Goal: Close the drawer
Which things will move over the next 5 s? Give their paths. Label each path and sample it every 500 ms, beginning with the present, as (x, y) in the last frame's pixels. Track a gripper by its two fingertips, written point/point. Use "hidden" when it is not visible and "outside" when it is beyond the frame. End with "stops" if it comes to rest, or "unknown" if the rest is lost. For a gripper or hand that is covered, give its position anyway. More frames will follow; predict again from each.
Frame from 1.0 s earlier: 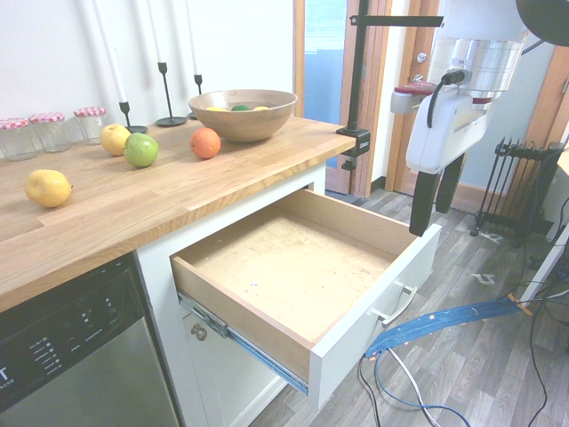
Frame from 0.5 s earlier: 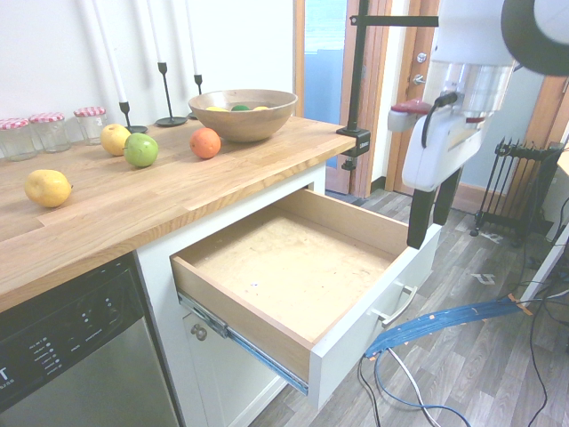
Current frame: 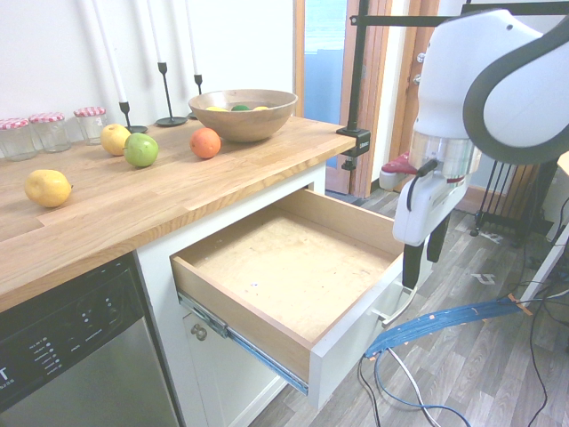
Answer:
white-fronted wooden drawer: (309, 275) (309, 275) (309, 275) (309, 275) (309, 275) (309, 275) (309, 275) (302, 272) (284, 263) (261, 252) (239, 240)
robot gripper with black fingers: (409, 287)/(432, 261) (413, 315)/(436, 287) (410, 336)/(433, 309) (403, 336)/(424, 309) (403, 334)/(420, 313) (407, 328)/(418, 317) (409, 323)/(415, 319) (400, 316)/(405, 315) (376, 304)/(380, 302) (345, 289)/(349, 287) (310, 276)/(315, 274)

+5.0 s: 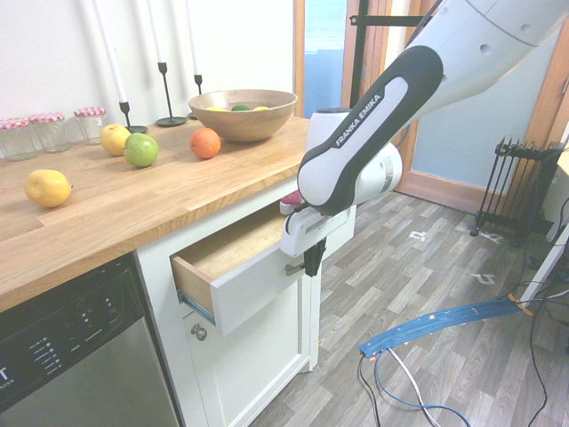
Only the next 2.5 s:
white-fronted wooden drawer: (239, 240) (230, 236) (221, 231) (214, 229) stops
robot gripper with black fingers: (310, 276)/(315, 274) (296, 268)/(301, 267) (283, 262)/(288, 261) (275, 259)/(279, 258) (279, 262)/(283, 262) (303, 276)/(308, 275)

